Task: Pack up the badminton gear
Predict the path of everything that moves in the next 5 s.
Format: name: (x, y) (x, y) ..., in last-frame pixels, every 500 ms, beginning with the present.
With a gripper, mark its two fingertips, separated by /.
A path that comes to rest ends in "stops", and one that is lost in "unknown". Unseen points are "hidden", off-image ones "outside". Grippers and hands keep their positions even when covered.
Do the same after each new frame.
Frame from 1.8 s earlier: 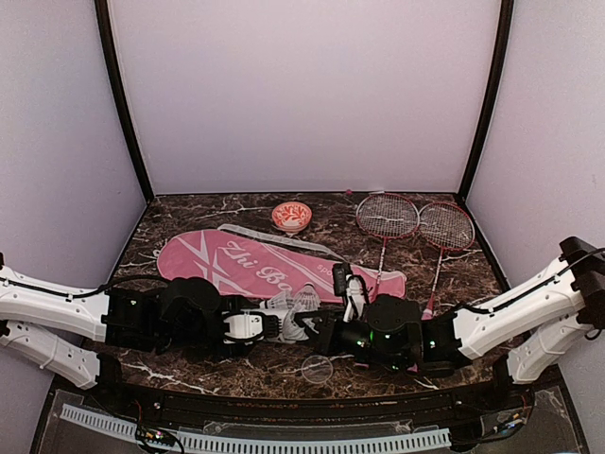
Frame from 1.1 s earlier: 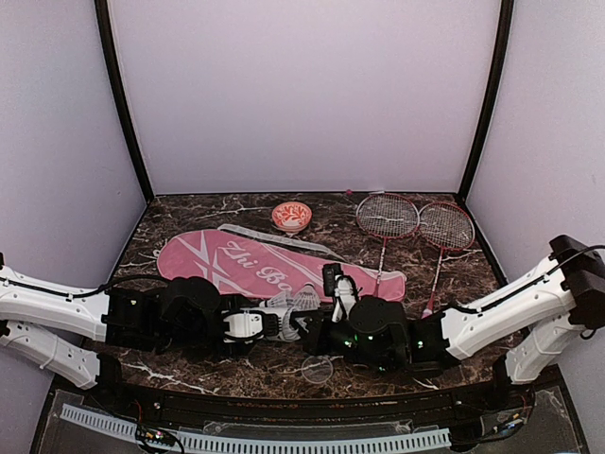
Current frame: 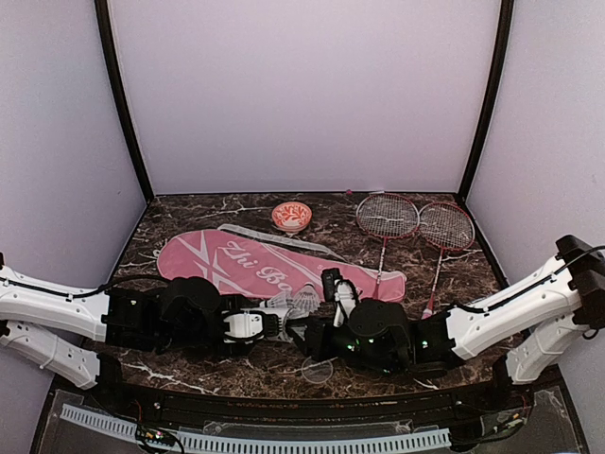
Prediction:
robot's right gripper: (284, 326)/(297, 325) (290, 332)/(311, 330) (287, 325)/(315, 324) (274, 322)/(303, 320) (290, 323)/(317, 320) (303, 325)/(308, 325) (300, 324)/(301, 323) (286, 324)/(287, 324) (279, 324)/(281, 323) (296, 319)/(318, 312) (338, 297)/(365, 294)

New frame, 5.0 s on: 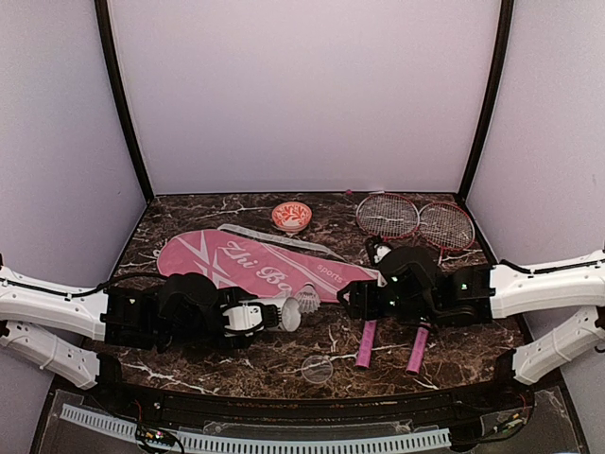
white shuttlecock: (306, 299) (306, 299) (305, 299) (303, 298) (316, 290) (344, 279) (346, 282) (325, 308) (302, 315) (293, 313) (287, 313)
robot's right gripper: (338, 295)/(366, 293) (318, 302)/(338, 296) (309, 301)/(322, 297) (311, 294)/(316, 292) (324, 286)/(324, 285) (358, 286)/(359, 286) (360, 282)/(360, 282) (340, 318)/(340, 318) (314, 318)/(314, 318) (302, 318)/(302, 318) (295, 316)/(295, 316)

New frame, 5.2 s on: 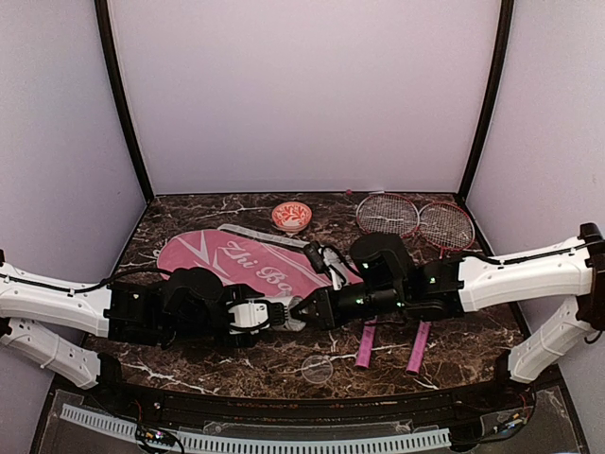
robot's right gripper: (292, 315)/(293, 315) (289, 316)/(289, 316) (280, 317)/(280, 317) (275, 317)/(280, 316) (285, 314)/(299, 310) (315, 305)/(337, 298) (344, 276)/(369, 280) (326, 295)/(346, 298) (287, 301)/(302, 302) (278, 295)/(292, 296) (280, 297)/(290, 297)

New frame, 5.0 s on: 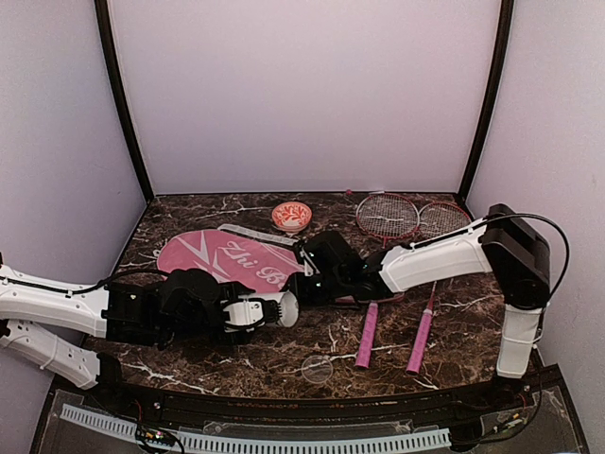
white shuttlecock: hidden hidden hidden (330, 289) (341, 289) (322, 299) (303, 309) (286, 317) (282, 319) (278, 319) hidden
robot's right gripper: (279, 297)/(290, 298) (279, 300)/(282, 300) (296, 292)/(297, 292) (343, 286)/(343, 286) (346, 288)/(347, 288) (325, 300)/(325, 300) (302, 315)/(302, 315) (282, 318)/(283, 318) (280, 321)/(280, 321) (272, 323)/(272, 323) (265, 321)/(265, 321)

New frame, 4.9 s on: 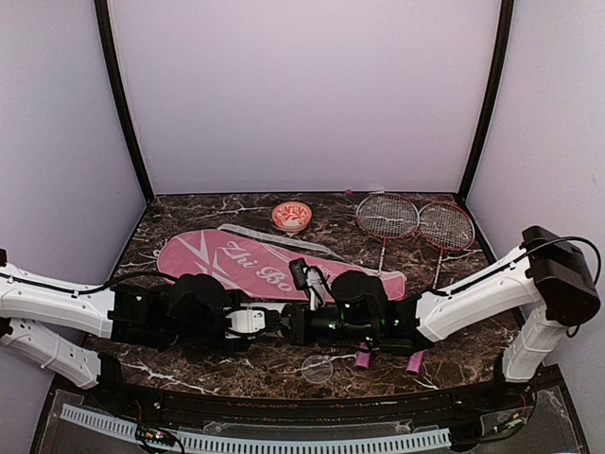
clear round tube lid: (317, 369) (317, 369) (317, 369) (317, 369) (317, 369) (317, 369) (317, 369) (315, 366) (331, 338) (333, 319) (311, 321)
robot's right gripper: (266, 321)/(266, 321) (263, 321)/(267, 320) (288, 318)/(301, 315) (325, 327)/(340, 323) (324, 359)/(340, 354) (323, 363)/(335, 359) (326, 363)/(333, 361) (327, 361)/(327, 361) (343, 341)/(343, 341) (347, 306)/(347, 306) (319, 311)/(320, 311)

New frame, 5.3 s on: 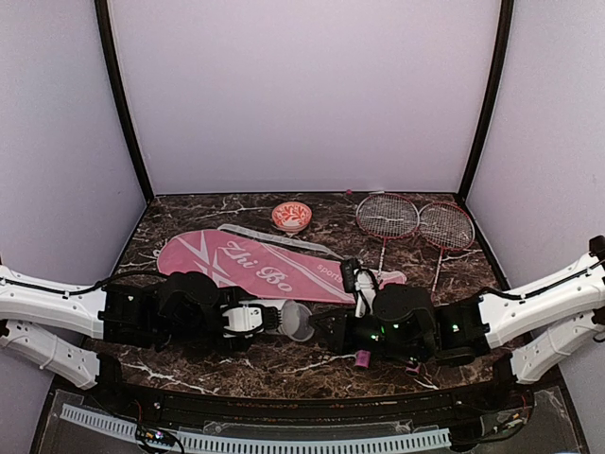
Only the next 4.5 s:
white shuttlecock tube: (224, 318) (224, 318) (224, 318) (224, 318) (222, 319) (218, 318) (215, 318) (210, 328) stops
clear round tube lid: (299, 323) (296, 321) (293, 319) (291, 319) (287, 318) (282, 317) (278, 314) (273, 314) (292, 311) (324, 299)
robot's right gripper: (310, 320)/(311, 320) (307, 317)/(307, 317) (305, 315)/(305, 315) (298, 319)/(299, 319) (297, 318)/(298, 318) (292, 317)/(293, 317) (290, 313)/(291, 313) (282, 311)/(283, 311) (305, 315)/(306, 315) (344, 295)/(344, 295)

